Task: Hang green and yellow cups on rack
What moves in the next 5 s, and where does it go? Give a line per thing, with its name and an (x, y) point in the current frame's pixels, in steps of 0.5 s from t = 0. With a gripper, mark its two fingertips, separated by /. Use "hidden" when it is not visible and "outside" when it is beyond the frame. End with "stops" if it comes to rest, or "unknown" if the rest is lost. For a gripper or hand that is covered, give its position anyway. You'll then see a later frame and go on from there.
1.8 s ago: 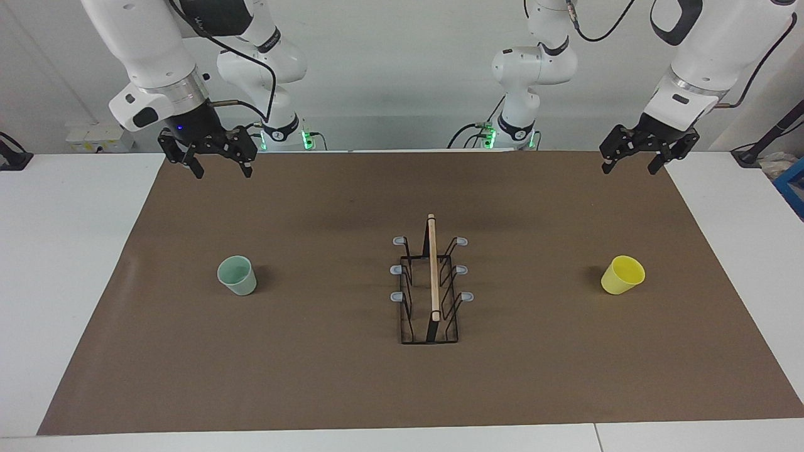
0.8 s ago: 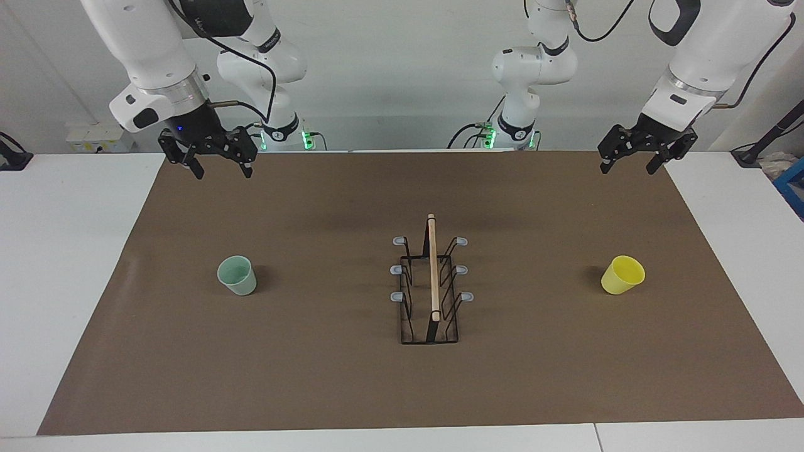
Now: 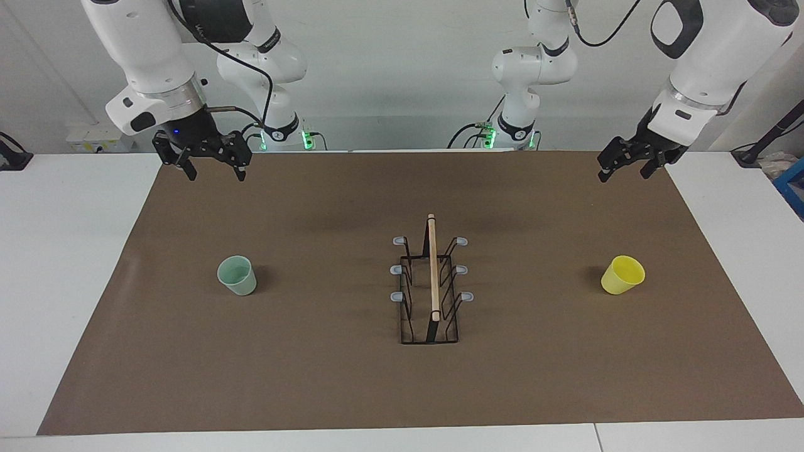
robot's left gripper: (604, 178)/(644, 175) (625, 222)/(651, 207) (650, 270)/(652, 240) (658, 306)/(648, 271) (678, 309)/(658, 275) (669, 301)/(648, 268) (645, 287)/(625, 257) (627, 290)/(604, 262) (621, 288)/(595, 263) (616, 300)/(590, 277) (631, 295)/(609, 279)
robot's right gripper: (195, 177)/(241, 178) (176, 192)/(224, 189) (174, 206)/(218, 193) (176, 224)/(203, 197) (209, 264)/(220, 233) (242, 280)/(241, 250) (243, 282)/(245, 252) (254, 286)/(253, 258) (252, 291)/(246, 264) (234, 297)/(227, 271) (226, 294)/(223, 277)

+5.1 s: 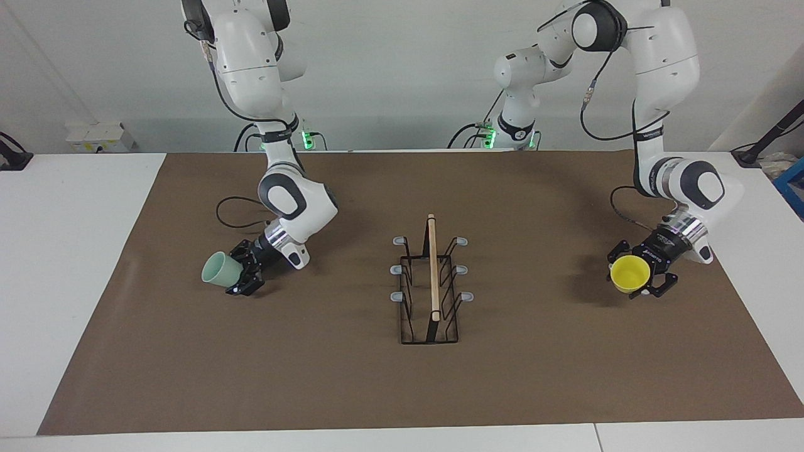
green cup: (222, 270) (216, 264) (217, 252) (244, 247) (298, 234) (301, 221) (296, 208) (314, 202) (350, 203) (383, 221) (399, 240)
yellow cup: (629, 272) (599, 242) (576, 235) (548, 236) (509, 238) (485, 243) (463, 249) (454, 252) stops
robot's left gripper: (630, 293)/(609, 276) (604, 270)/(595, 255) (571, 260)/(577, 246) (536, 262)/(548, 247) (509, 259)/(524, 245) (481, 259)/(496, 246) (464, 253)/(488, 232) (476, 247)/(502, 226) (533, 245)/(568, 227) (611, 211)/(654, 205) (650, 177)/(695, 177)
robot's right gripper: (226, 294)/(222, 277) (219, 290)/(218, 273) (222, 276)/(230, 259) (269, 269)/(282, 253) (304, 259)/(318, 241) (312, 239)/(326, 219) (303, 223)/(316, 203) (318, 210)/(331, 191) (360, 210)/(375, 190) (391, 228)/(406, 209) (406, 250)/(419, 231)

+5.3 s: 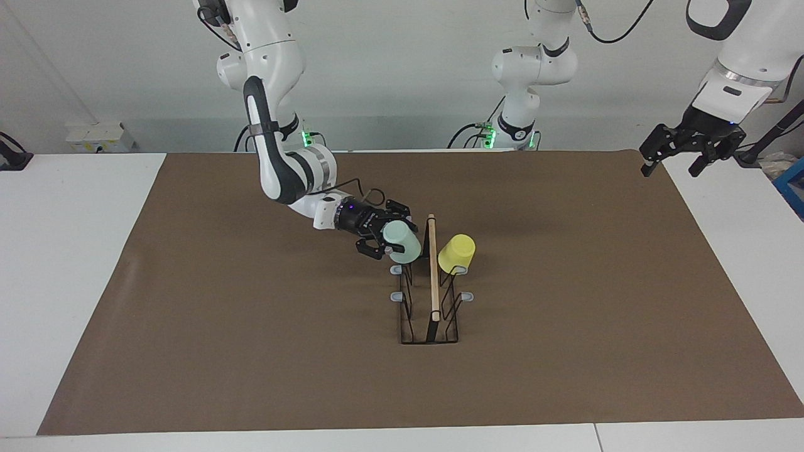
robot's left gripper: (639, 169)/(682, 170) (616, 166)/(658, 169) (616, 161)/(659, 164) stops
robot's right gripper: (405, 251)/(418, 232) (411, 249)/(423, 230) (403, 254)/(422, 225) (399, 257)/(418, 228) (385, 249)/(406, 222) (343, 251)/(363, 224) (305, 256)/(324, 227) (277, 235)/(293, 202) (265, 205)/(283, 170) (234, 190)/(266, 163) (235, 181)/(273, 167)

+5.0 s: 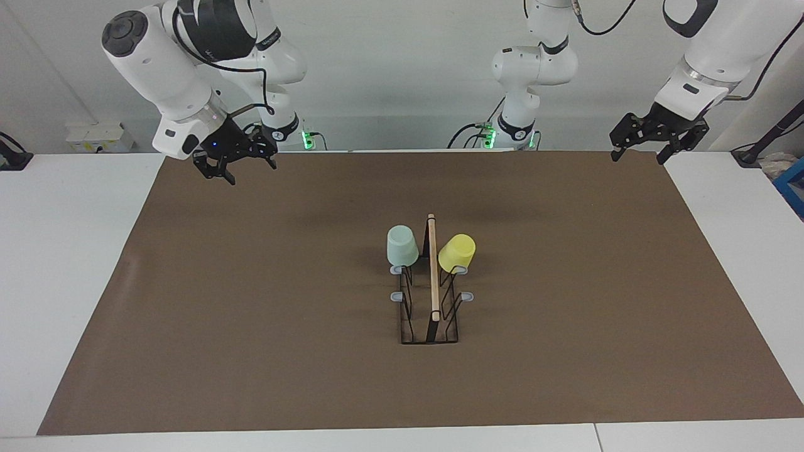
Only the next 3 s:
robot's right gripper: (235, 181)/(273, 167) (212, 185)/(252, 174) (222, 183)/(263, 180) (203, 194)/(247, 191) (198, 201)/(242, 199) (192, 201)/(236, 200) (180, 204)/(227, 205)

